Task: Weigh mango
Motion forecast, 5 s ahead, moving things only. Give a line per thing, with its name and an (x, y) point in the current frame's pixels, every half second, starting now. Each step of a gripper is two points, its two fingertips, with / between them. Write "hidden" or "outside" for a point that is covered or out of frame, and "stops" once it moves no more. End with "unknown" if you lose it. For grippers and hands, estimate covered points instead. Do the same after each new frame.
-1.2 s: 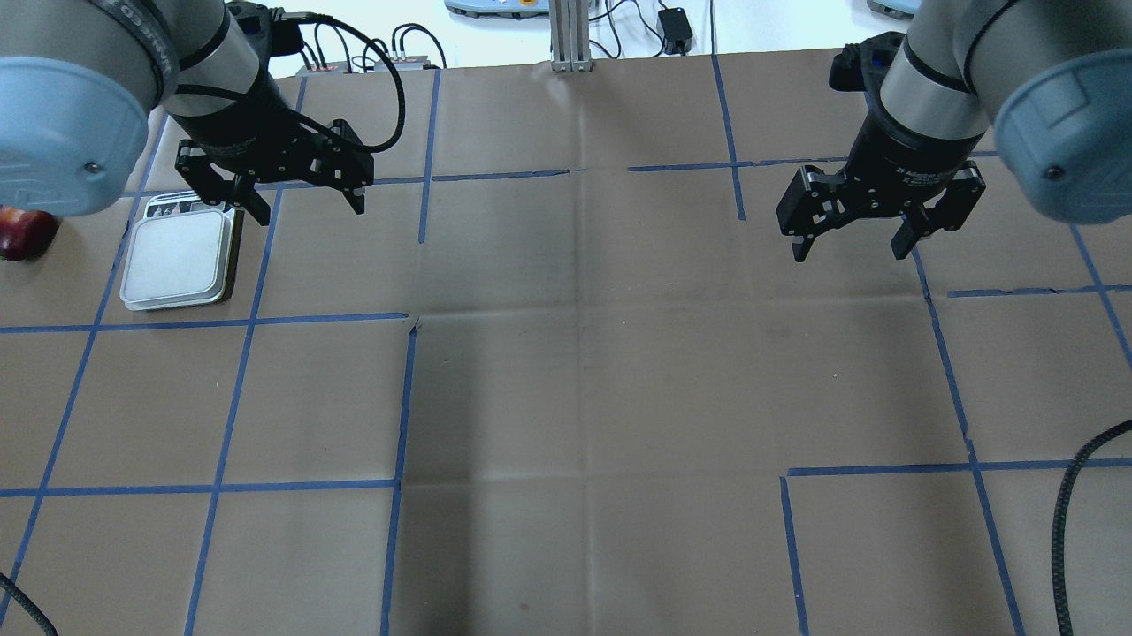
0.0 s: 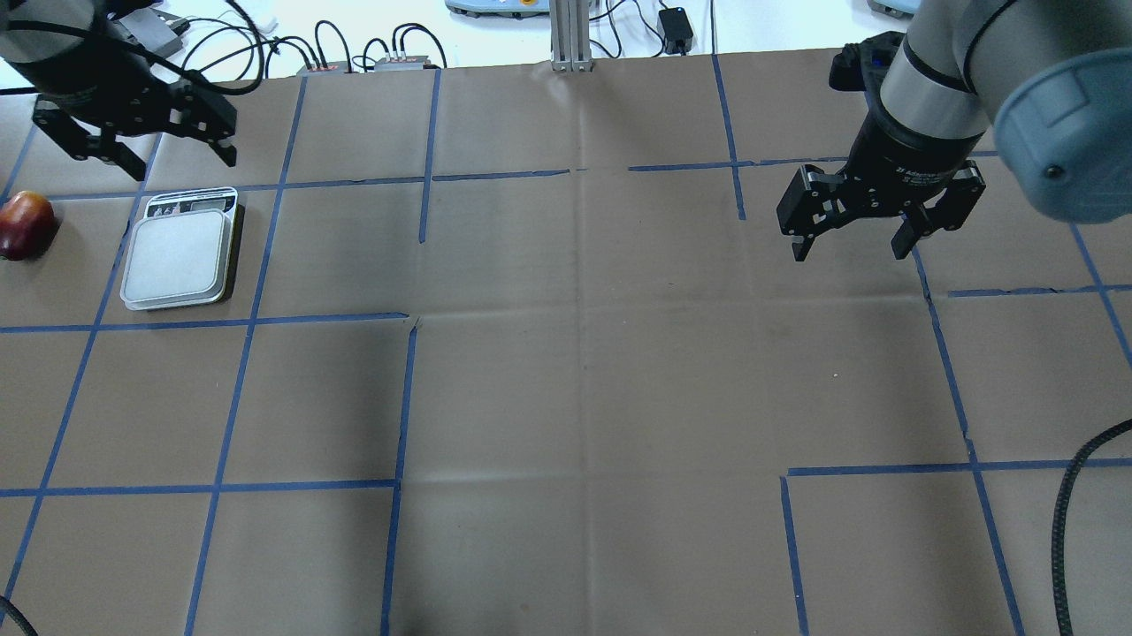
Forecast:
red mango: (25, 226) (25, 226) (25, 226) (25, 226) (25, 226) (25, 226) (25, 226) (39, 214) (61, 195) (88, 185) (147, 235)
robot's left gripper: (142, 175)/(228, 162) outside/(50, 149) outside outside/(15, 189) outside/(19, 213) (3, 223)/(52, 221) (15, 228)/(60, 225) (11, 219)/(45, 217) outside/(35, 172) (93, 194)/(134, 186) (142, 241)/(183, 236)

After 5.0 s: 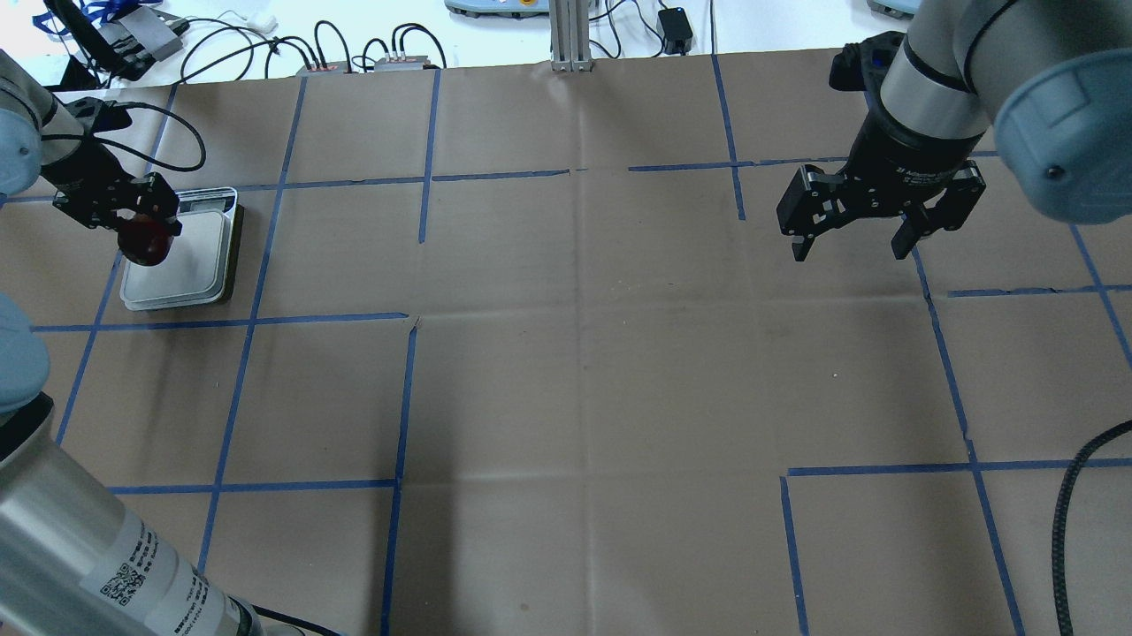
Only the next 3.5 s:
robot's left gripper: (142, 241)/(182, 235) (140, 239)/(185, 234) (75, 198)/(144, 190) (102, 175)/(188, 157) (232, 196)/(323, 174) (281, 249)/(372, 235) stops

